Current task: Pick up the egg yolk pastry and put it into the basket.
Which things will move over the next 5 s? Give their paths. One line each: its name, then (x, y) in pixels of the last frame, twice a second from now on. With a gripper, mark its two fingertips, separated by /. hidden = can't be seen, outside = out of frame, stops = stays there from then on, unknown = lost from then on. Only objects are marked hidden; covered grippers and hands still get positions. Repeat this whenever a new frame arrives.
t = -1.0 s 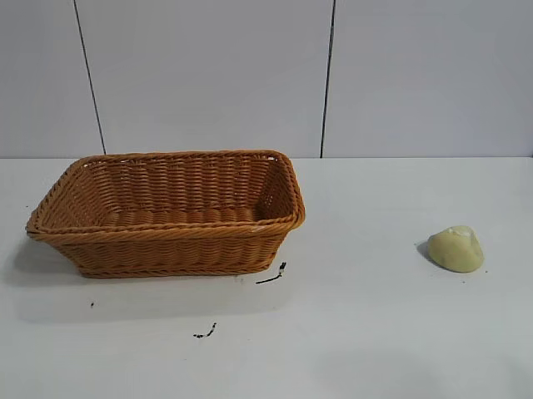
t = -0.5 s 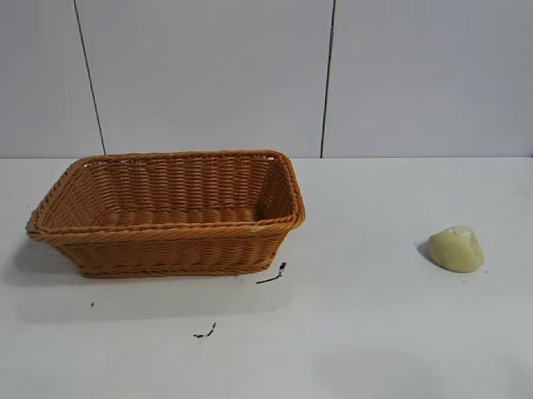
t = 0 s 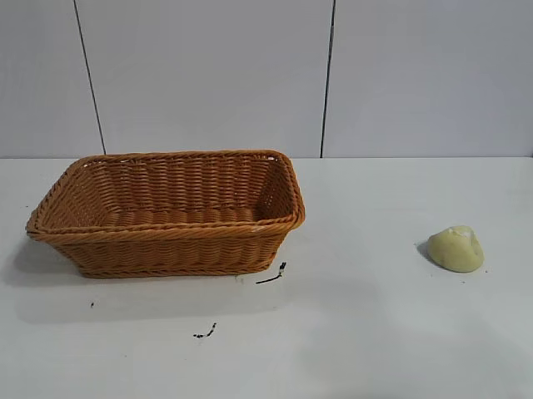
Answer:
pale yellow egg yolk pastry: (456, 249) (456, 249) (456, 249) (456, 249) (456, 249) (456, 249) (456, 249) (457, 247) (458, 245) (463, 176) (442, 104)
black robot gripper: outside outside (485, 155)/(531, 152) (446, 173)/(523, 172) (422, 225)/(499, 223) (418, 247)/(493, 242) (422, 257)/(489, 254) (440, 258)/(478, 249) (447, 257)/(475, 245) (452, 187)/(480, 173) (430, 116)/(458, 101)

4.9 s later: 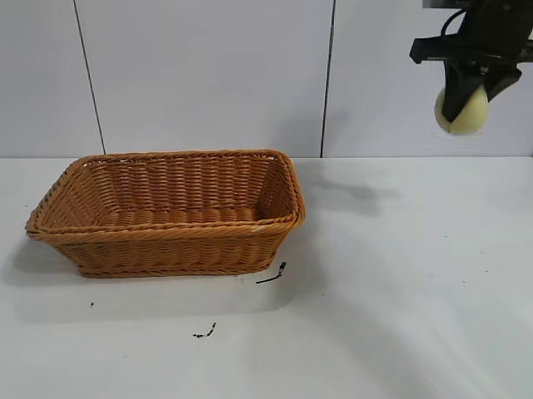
pale yellow egg yolk pastry: (461, 109) (340, 75) (208, 135) (194, 181) (184, 217) stops
black robot gripper: (450, 121)/(478, 106) (328, 87)/(356, 70) (201, 149)/(225, 129) (175, 185)/(219, 164) (151, 205)/(215, 182) (178, 124)/(247, 107) (308, 83)/(374, 75) (396, 71)/(464, 66) (448, 27)/(518, 22) outside outside

